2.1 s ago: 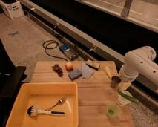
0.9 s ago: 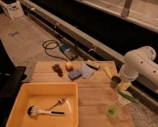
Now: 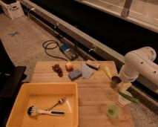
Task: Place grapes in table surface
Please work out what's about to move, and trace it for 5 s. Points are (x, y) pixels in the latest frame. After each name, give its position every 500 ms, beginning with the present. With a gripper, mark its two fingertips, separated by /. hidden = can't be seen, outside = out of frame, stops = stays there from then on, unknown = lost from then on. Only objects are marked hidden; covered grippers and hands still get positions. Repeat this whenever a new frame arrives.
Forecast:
robot's right gripper: (123, 90)/(119, 76) (123, 90)/(119, 76) (113, 81)/(109, 67) (96, 77)/(91, 64) (96, 77)/(91, 64) (99, 76)/(94, 63) (88, 73)/(82, 61) (71, 70)/(64, 59) (62, 71)/(55, 60) (62, 70)/(55, 60) (60, 73)/(54, 63)

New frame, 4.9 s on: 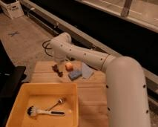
dark red grape bunch: (58, 70) (58, 70) (58, 70) (58, 70) (58, 70) (58, 70) (57, 71) (56, 69) (53, 66) (51, 65) (51, 70)
robot's right gripper: (61, 72)/(54, 62) (58, 74)/(53, 65) (58, 74)/(57, 64) (58, 74)/(58, 64) (59, 75)/(60, 65) (60, 76)/(61, 69) (60, 73)/(60, 72) (60, 70)/(60, 70) (56, 64)/(56, 63) (54, 63)/(54, 62) (53, 68)/(53, 67)

